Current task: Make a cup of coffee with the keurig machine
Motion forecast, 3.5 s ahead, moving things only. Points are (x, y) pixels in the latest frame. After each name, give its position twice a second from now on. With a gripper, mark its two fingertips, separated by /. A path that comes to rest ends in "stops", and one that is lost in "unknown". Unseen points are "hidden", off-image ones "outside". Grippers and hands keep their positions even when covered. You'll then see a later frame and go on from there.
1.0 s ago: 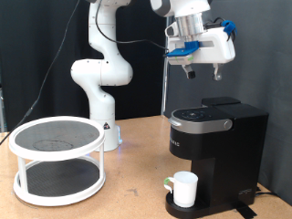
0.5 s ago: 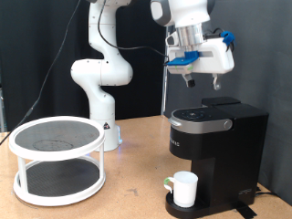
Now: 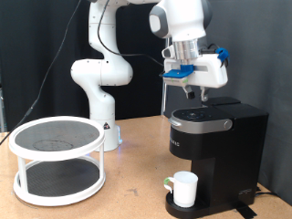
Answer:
gripper: (192, 98)/(202, 100) (191, 107)/(192, 107) (191, 111)/(191, 111) (193, 113)/(193, 113) stops

